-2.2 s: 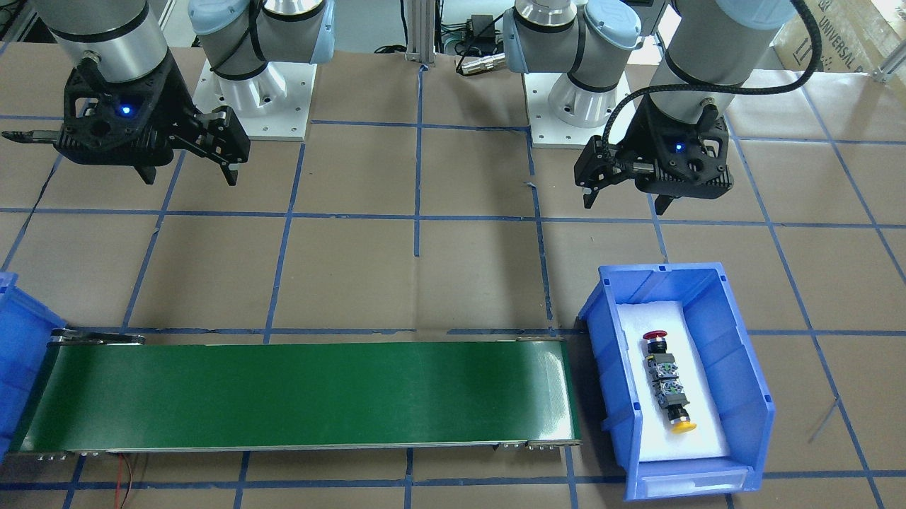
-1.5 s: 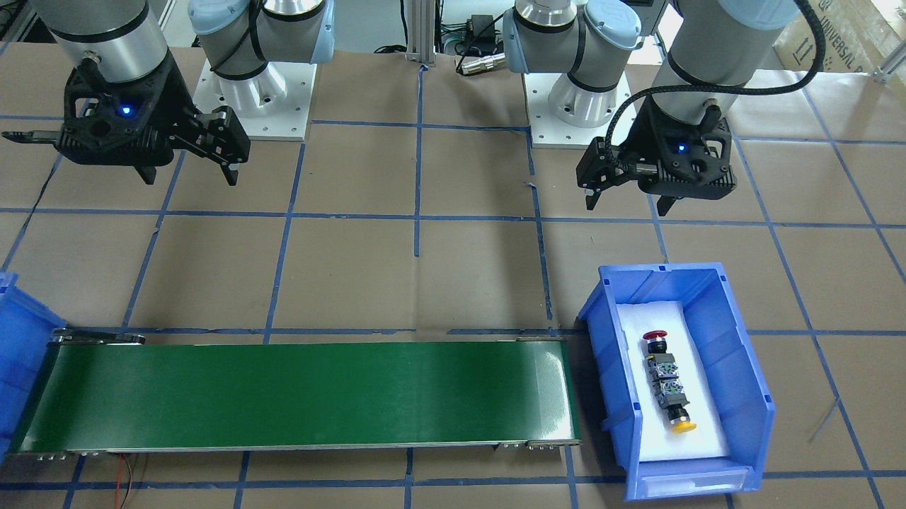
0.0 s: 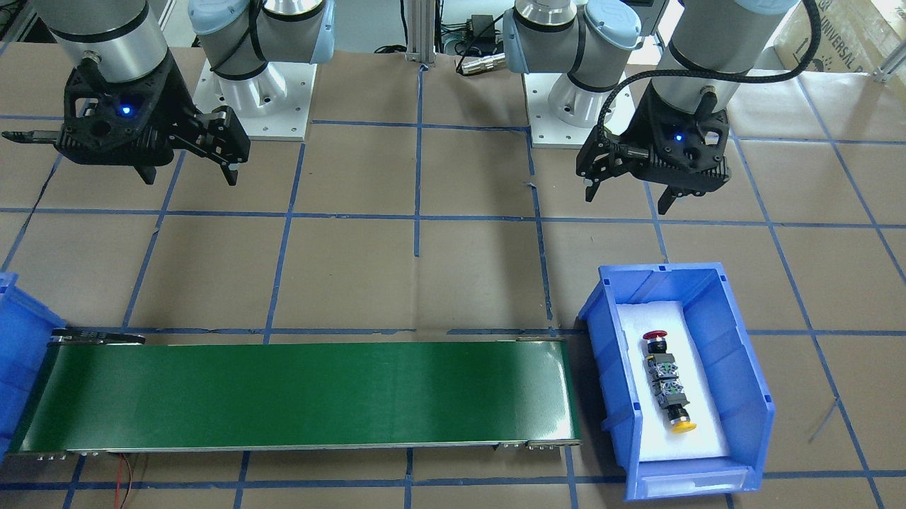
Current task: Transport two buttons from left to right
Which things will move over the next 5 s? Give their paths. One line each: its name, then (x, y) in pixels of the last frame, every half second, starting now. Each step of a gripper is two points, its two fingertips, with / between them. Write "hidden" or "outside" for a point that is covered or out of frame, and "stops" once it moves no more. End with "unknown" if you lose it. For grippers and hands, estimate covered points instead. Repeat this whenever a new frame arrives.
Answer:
robot's left gripper: (656, 211)/(590, 199) (678, 218)/(612, 205) (708, 252)/(643, 247) (746, 321)/(682, 318) (727, 342)/(677, 341) (701, 333)/(669, 333) (697, 334)/(666, 334) (694, 353)/(664, 354) (686, 369)/(656, 370) (685, 372)/(652, 373) (679, 374)/(647, 374)
robot's right gripper: (232, 182)/(157, 181) (233, 182)/(158, 181) (233, 182)/(158, 181) (233, 182)/(158, 181) (233, 183)/(158, 181) (235, 186)/(161, 185) (233, 199)/(160, 198) (232, 248)/(160, 246) (231, 274)/(160, 270) (230, 293)/(159, 289) (223, 332)/(150, 330)

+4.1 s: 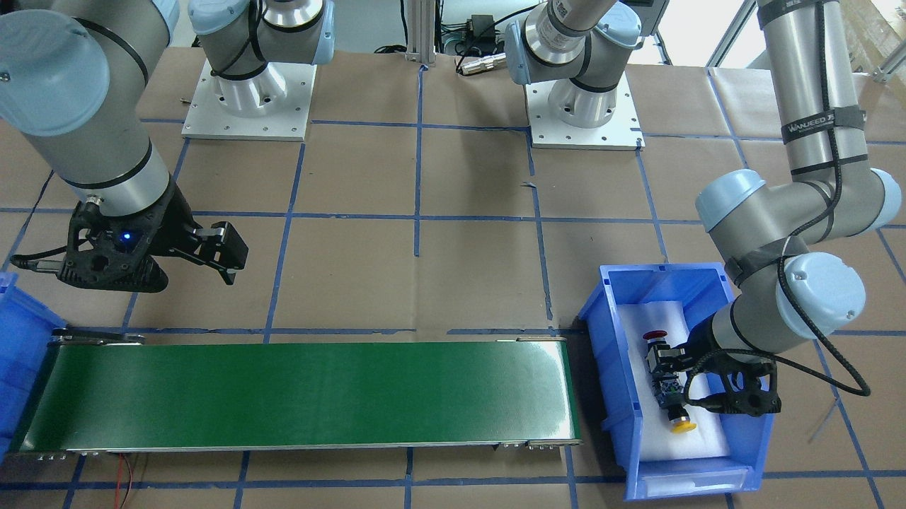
red-capped push button: (660, 355) (660, 355) (661, 354) (662, 354) (669, 344) (683, 322) (681, 305) (660, 292) (640, 280) hidden hidden
robot's left gripper: (685, 370)/(655, 371) (683, 372)/(651, 372) (678, 375)/(646, 375) (676, 377)/(654, 377) (685, 376)/(662, 376) (697, 360)/(674, 360) (729, 309)/(702, 309) (704, 297)/(674, 297) (622, 329)/(594, 330) (546, 367)/(519, 367) (501, 376)/(476, 378)
robot's right gripper: (231, 278)/(160, 274) (227, 303)/(155, 300) (224, 337)/(151, 334) (222, 348)/(149, 346) (222, 355)/(149, 352) (227, 363)/(155, 361) (226, 382)/(154, 381) stops

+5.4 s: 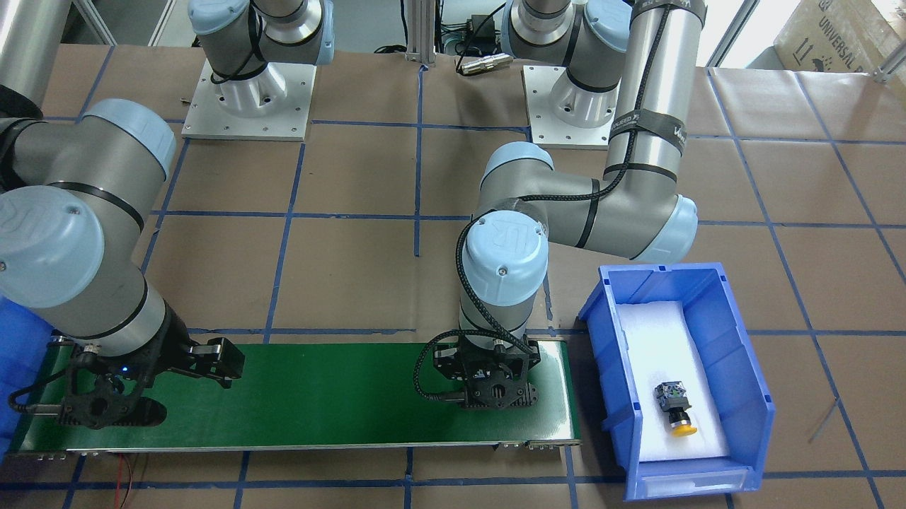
red-capped push button: hidden hidden (469, 368) (461, 368) (453, 368) (444, 368) (435, 368) (426, 368) (418, 368) (409, 368) (398, 368)
robot's left gripper: (495, 381)/(470, 382) (507, 381)/(466, 384) (542, 385)/(480, 387) (613, 381)/(550, 385) (661, 371)/(597, 380) (686, 364)/(624, 375) (720, 372)/(663, 383) (707, 395)/(665, 404) (704, 409)/(664, 417) (696, 410)/(657, 417) (707, 406)/(667, 409)
robot's right gripper: (228, 381)/(157, 380) (228, 380)/(157, 380) (229, 380)/(158, 379) (229, 380)/(158, 380) (229, 380)/(158, 380) (229, 380)/(157, 380) (230, 381)/(159, 380) (238, 388)/(171, 387) stops

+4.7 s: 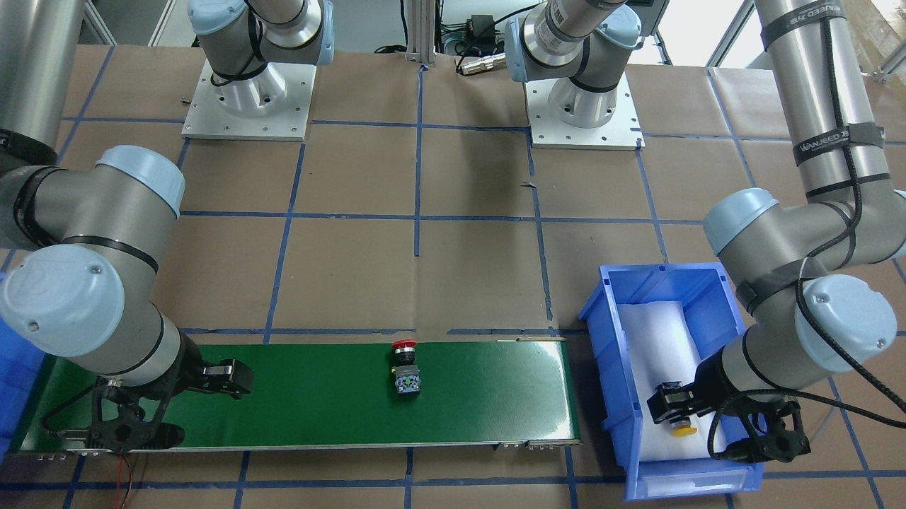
red-capped push button: (405, 368) (395, 368) (384, 369) (375, 369) (368, 369) (356, 369) (345, 369) (337, 369) (328, 369) (318, 370) (309, 370)
yellow-capped push button: (675, 407) (675, 407) (675, 407) (675, 407) (675, 407) (674, 407) (679, 402) (690, 393) (702, 376) (702, 352) (652, 368)
robot's left gripper: (696, 408)/(656, 414) (708, 406)/(669, 408) (698, 407)/(660, 410) (692, 403)/(655, 405) (692, 401)/(655, 404) (689, 400)/(654, 402) (682, 400)/(660, 401) (696, 392)/(673, 393) (716, 368)/(691, 370) (714, 346)/(686, 347) (653, 346)/(626, 348)

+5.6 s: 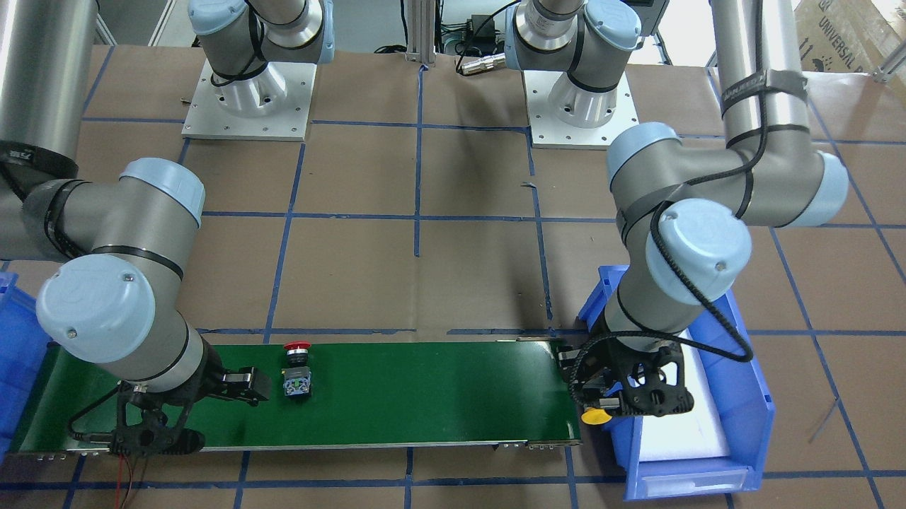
red-capped push button: (297, 370) (288, 370) (281, 370) (274, 370) (264, 370) (253, 370) (213, 368) (165, 366) (115, 363) (21, 338) hidden
yellow-capped push button: (587, 387) (560, 407) (556, 407) (554, 405) (546, 404) (535, 404) (525, 404) (517, 404) (508, 404) (502, 404) (491, 404)
robot's left gripper: (603, 382)/(577, 384) (573, 401)/(548, 402) (569, 393)/(545, 394) (585, 386)/(536, 387) (612, 384)/(551, 386) (655, 373)/(593, 379) (693, 345)/(629, 353) (714, 300)/(644, 309) (696, 270)/(630, 277) (689, 267)/(623, 273) (681, 250)/(615, 254)
robot's right gripper: (255, 399)/(190, 397) (272, 396)/(208, 396) (280, 396)/(217, 396) (287, 395)/(224, 396) (286, 395)/(224, 398) (285, 392)/(229, 395) (264, 378)/(237, 381) (231, 384)/(203, 387) (111, 376)/(80, 378) outside outside

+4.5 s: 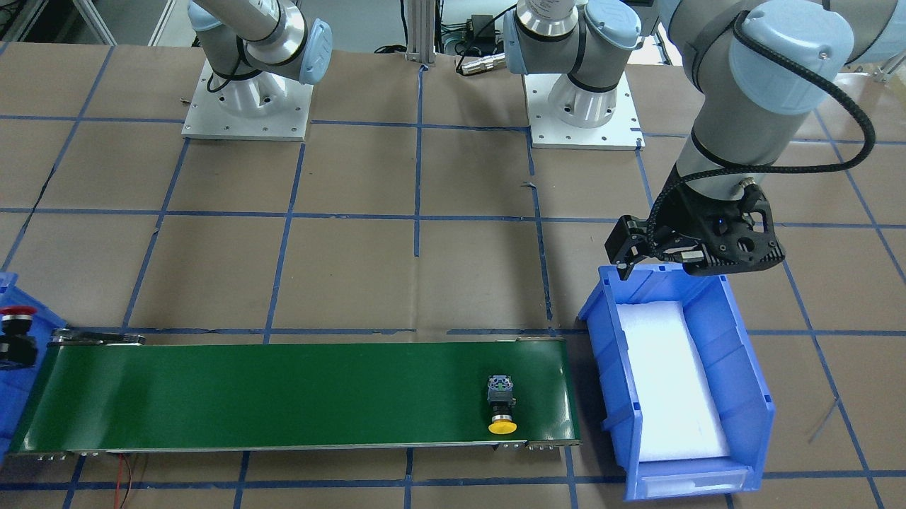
yellow-capped push button: (501, 404) (490, 404) (480, 404) (469, 404) (460, 405) (451, 405) (443, 406) (436, 406) (425, 406) (417, 406) (411, 406)
robot's left gripper: (689, 267)/(623, 272) (679, 249)/(613, 253) (673, 246)/(608, 249) (672, 242)/(608, 245) (672, 247)/(609, 251) (673, 248)/(610, 252) (672, 247)/(610, 250) (672, 247)/(610, 251) (676, 242)/(613, 246) (677, 238)/(615, 244) (675, 228)/(612, 233)
robot's right gripper: outside outside outside outside outside outside outside outside outside (54, 393)/outside (196, 304)/(116, 335)

